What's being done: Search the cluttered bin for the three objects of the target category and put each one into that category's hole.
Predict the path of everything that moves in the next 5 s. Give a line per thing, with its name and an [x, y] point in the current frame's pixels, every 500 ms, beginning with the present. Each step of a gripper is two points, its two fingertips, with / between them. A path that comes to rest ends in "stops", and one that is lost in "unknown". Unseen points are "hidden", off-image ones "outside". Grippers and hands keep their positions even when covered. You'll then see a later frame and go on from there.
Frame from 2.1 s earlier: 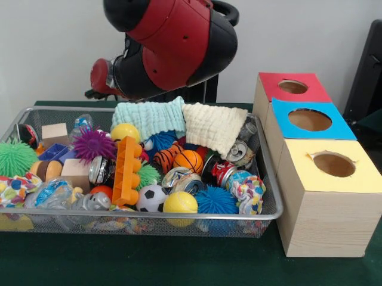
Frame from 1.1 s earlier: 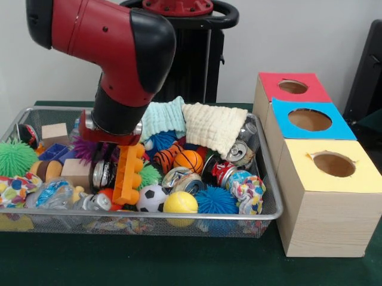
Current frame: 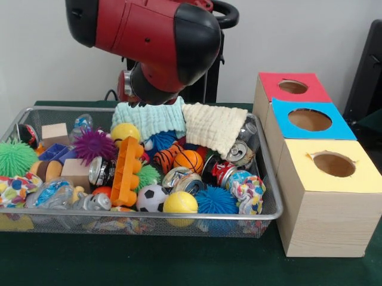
long orange toy brick: [127, 172] [126, 184] stops
small orange basketball: [188, 164] [188, 164] [189, 165] [189, 165] [189, 165] [190, 164] [192, 163] [194, 161] [201, 161] stops
gripper: [132, 106]/[132, 106] [136, 153]/[136, 153] [143, 169]/[143, 169] [163, 176]/[163, 176] [166, 177]/[166, 177] [167, 179]/[167, 179] [169, 174]/[169, 174] [170, 162]/[170, 162] [178, 159]/[162, 162] [179, 159]/[160, 162] [179, 151]/[159, 154]

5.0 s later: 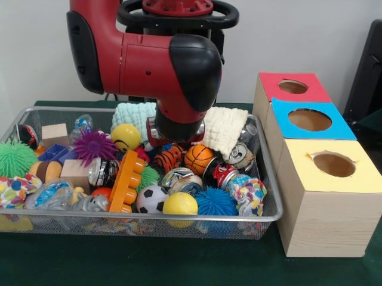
orange striped plush tiger: [170, 157] [169, 158] [169, 161] [166, 161] [163, 160] [165, 160] [165, 163] [165, 167] [163, 170] [160, 173] [160, 174]
small orange basketball: [199, 159] [184, 169] [183, 172] [184, 172] [184, 172] [184, 172] [184, 172] [185, 173] stops
gripper: [179, 150]/[160, 153] [182, 141]/[164, 144] [181, 157]/[163, 160] [168, 158]/[149, 160] [165, 148]/[147, 150] [168, 150]/[150, 153] [170, 159]/[152, 162] [167, 166]/[150, 169] [163, 170]/[145, 172] [154, 175]/[154, 175] [153, 176]/[153, 176]

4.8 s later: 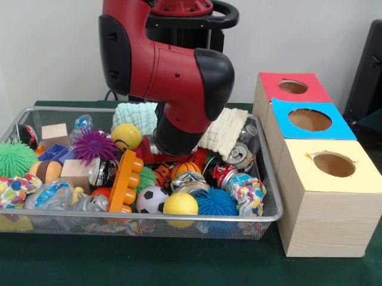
orange striped plush tiger: [160, 174] [159, 174] [158, 171] [146, 158] [132, 145] [129, 133] [163, 118] [207, 114] [234, 125] [247, 126] [245, 107]
gripper: [153, 176]/[153, 176] [152, 175]/[152, 175] [150, 170]/[150, 170] [141, 162]/[141, 162] [131, 148]/[131, 148] [127, 141]/[127, 141] [168, 123]/[168, 123] [212, 114]/[212, 114] [235, 127]/[235, 127] [250, 127]/[250, 127] [245, 105]/[245, 105]

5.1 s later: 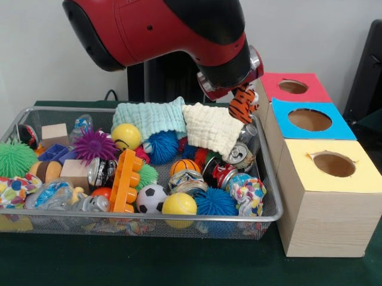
orange striped plush tiger: [244, 103] [241, 98] [239, 95] [235, 94] [234, 91] [256, 82] [282, 78] [292, 80] [298, 81] [303, 81] [306, 79]
gripper: [242, 98]/[242, 98] [240, 92]/[240, 92] [239, 92]/[239, 92] [235, 90]/[235, 90] [236, 87]/[236, 87] [259, 78]/[259, 78] [284, 76]/[284, 76] [291, 77]/[291, 77] [300, 75]/[300, 75] [303, 76]/[303, 76] [304, 73]/[304, 73]

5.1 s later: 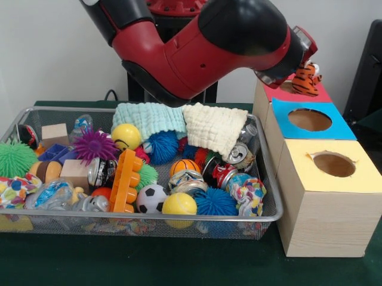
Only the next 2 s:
gripper: [304, 73]/[304, 73] [301, 66]/[301, 66] [300, 66]/[300, 66] [299, 69]/[299, 69] [297, 71]/[297, 71]

